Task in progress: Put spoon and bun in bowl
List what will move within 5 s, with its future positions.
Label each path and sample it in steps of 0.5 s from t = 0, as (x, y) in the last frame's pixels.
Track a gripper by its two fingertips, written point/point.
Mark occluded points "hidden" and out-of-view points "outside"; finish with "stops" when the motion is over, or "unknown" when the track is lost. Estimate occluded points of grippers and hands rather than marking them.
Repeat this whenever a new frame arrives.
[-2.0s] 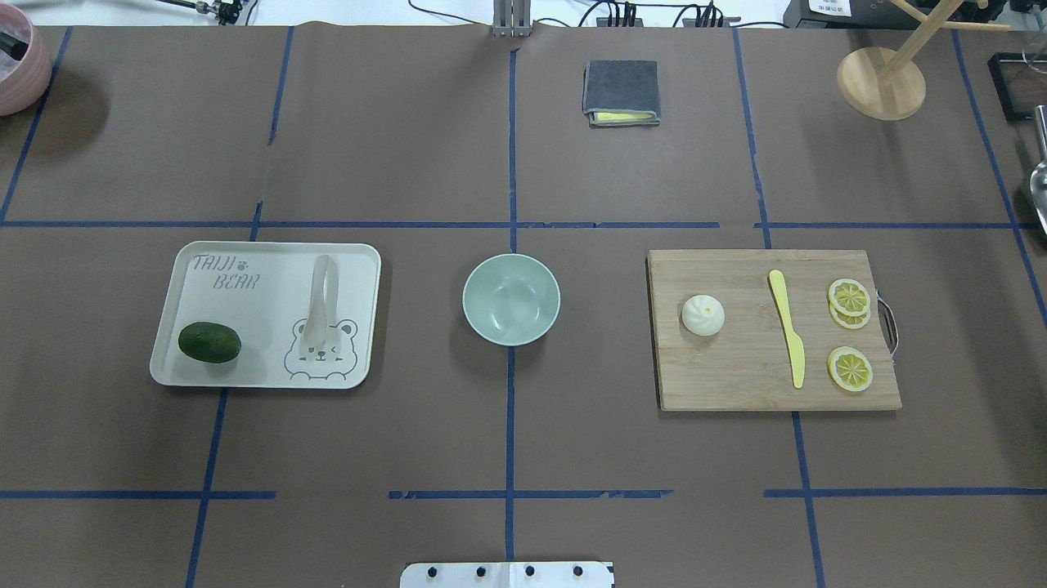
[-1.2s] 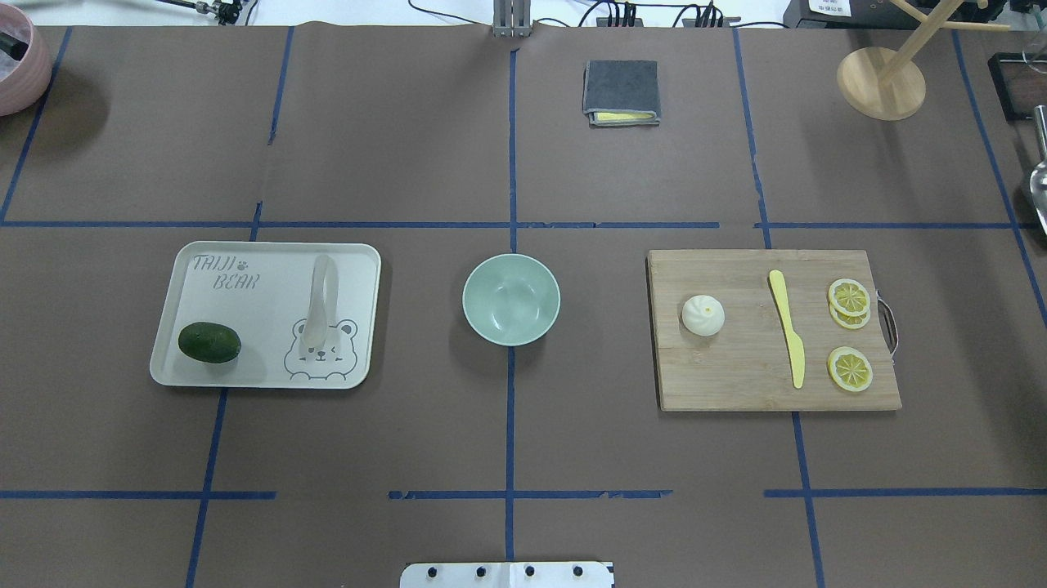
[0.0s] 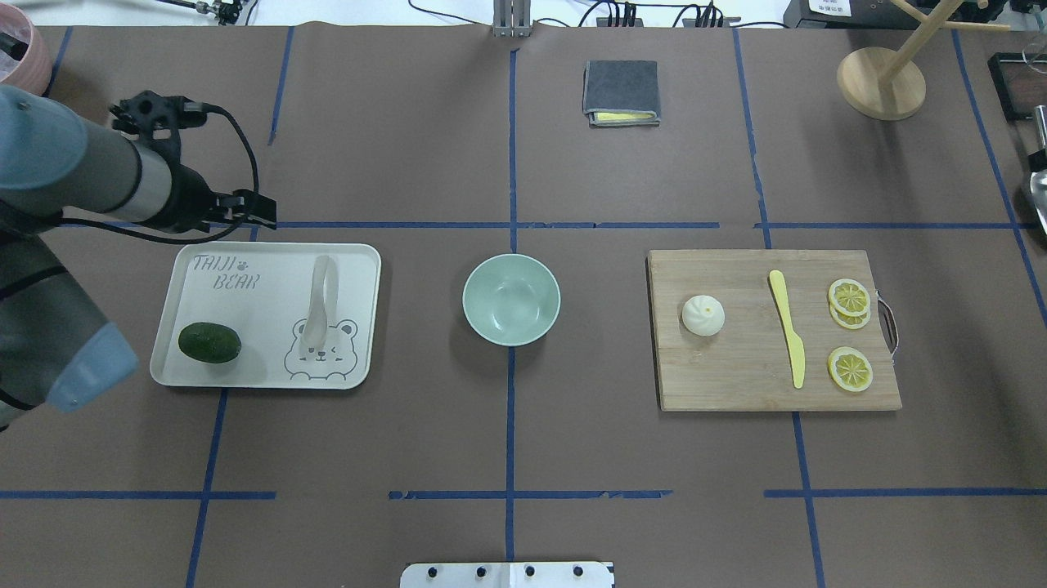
white soup spoon: (317, 307) (317, 307) (316, 307) (314, 307) (312, 300) (300, 260) (357, 235) (388, 235) (416, 238) (444, 242) (473, 250)
robot's left gripper: (214, 224)/(275, 222) (280, 267)/(338, 265) (295, 288)/(347, 289) (308, 292)/(333, 292) (315, 286)/(326, 286) (301, 247)/(313, 246) (354, 218)/(365, 216) (404, 218)/(415, 214) (431, 223)/(442, 218) (437, 229)/(448, 225) (464, 238)/(474, 233)
robot's right gripper: (1032, 165)/outside (972, 174)/(1034, 182) (957, 180)/(1018, 187) (949, 181)/(1010, 189) (931, 184)/(993, 192) (851, 204)/(914, 212) (756, 249)/(819, 257) (694, 298)/(755, 302) (682, 315)/(742, 318) (693, 319)/(727, 320) (707, 313)/(715, 313)

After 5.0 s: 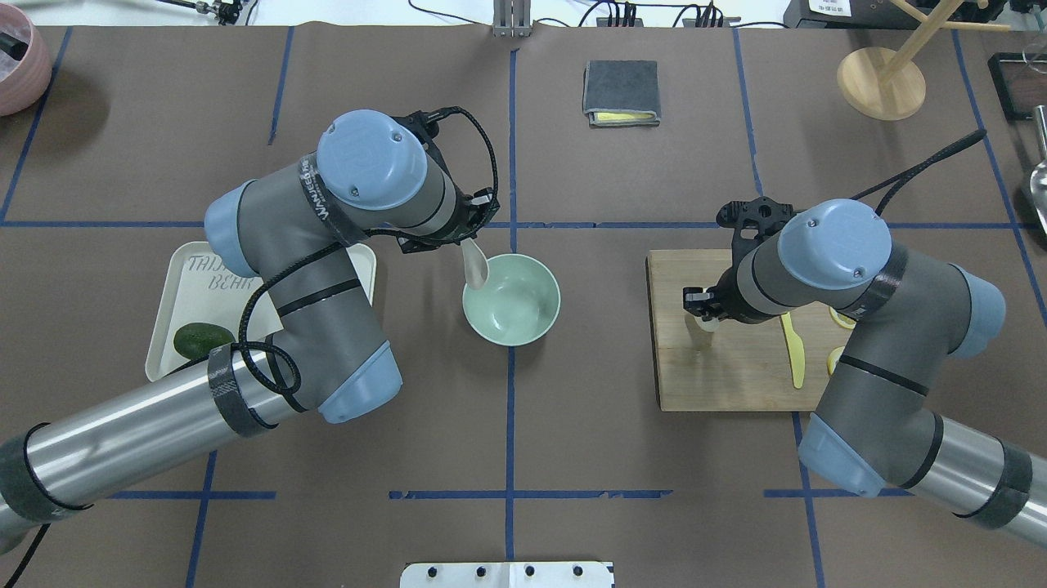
white soup spoon: (469, 248) (493, 266) (505, 285) (509, 290) (509, 289) (508, 290) (506, 290) stops
white steamed bun: (708, 312) (713, 292) (712, 282) (667, 271) (579, 272) (517, 287) (515, 297) (528, 307) stops
robot's left gripper: (461, 237)/(472, 232) (490, 249)/(501, 243) (478, 257)/(514, 239) (401, 224)/(465, 204) (265, 165)/(337, 168) (138, 106)/(215, 126) (59, 82)/(138, 111) outside/(31, 99) outside outside outside
robot's right gripper: (707, 314)/(715, 314) (710, 296)/(718, 297) (708, 286)/(715, 286) (667, 271)/(673, 271) (576, 270)/(583, 271) (508, 285)/(516, 286) (482, 284)/(526, 287) (492, 272)/(561, 277) (636, 218)/(711, 211) (882, 156)/(956, 143) outside

